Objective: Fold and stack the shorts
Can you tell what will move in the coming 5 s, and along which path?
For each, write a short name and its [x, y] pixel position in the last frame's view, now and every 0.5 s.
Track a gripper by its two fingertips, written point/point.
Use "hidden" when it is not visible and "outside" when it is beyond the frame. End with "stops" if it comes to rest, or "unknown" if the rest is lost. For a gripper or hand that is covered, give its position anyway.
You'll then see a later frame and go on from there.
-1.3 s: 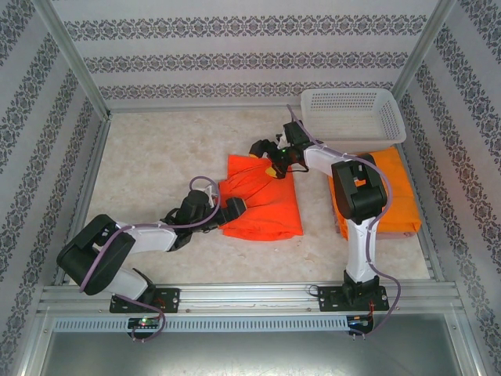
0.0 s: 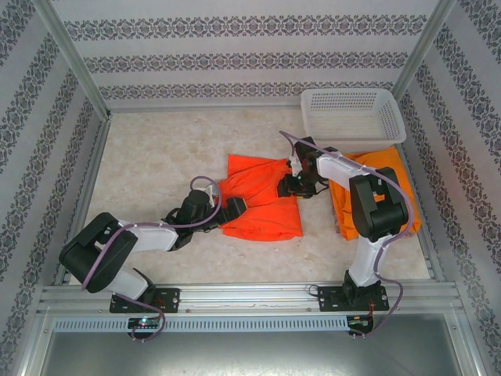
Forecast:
red-orange shorts: [261, 199] [274, 193] [294, 186] [328, 173] [350, 163] [365, 169] [367, 172] [370, 181] stops
robot's right gripper: [281, 196]/[294, 197] [286, 198]/[287, 198] [315, 171]/[315, 171] [342, 158]/[343, 157] [363, 150]/[364, 150] [386, 155]/[387, 154] [404, 152]/[405, 151] [384, 146]/[418, 147] [317, 179]/[338, 193] [315, 193]/[334, 209] [326, 132]/[346, 148]

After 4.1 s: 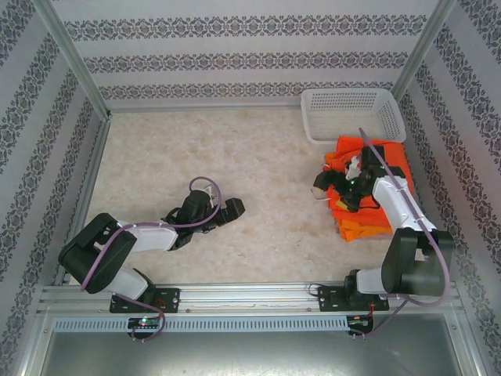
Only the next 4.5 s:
red-orange shorts: [370, 183] [371, 183] [371, 184] [371, 188] [372, 193] [372, 194] [372, 194] [371, 193] stops
robot's left gripper: [225, 215]/[243, 207] [225, 215]/[243, 207] [225, 215]/[243, 207] [224, 216]/[241, 207] [222, 216]/[240, 207] [161, 177]/[188, 173] [132, 189]/[160, 182] [135, 187]/[162, 181] [141, 180]/[167, 177] [140, 180]/[167, 177]
robot's right gripper: [316, 187]/[335, 202] [317, 181]/[336, 197] [327, 133]/[346, 149] [323, 150]/[342, 165] [322, 147]/[340, 164] [329, 140]/[354, 145] [329, 178]/[356, 181] [324, 171]/[349, 171] stops

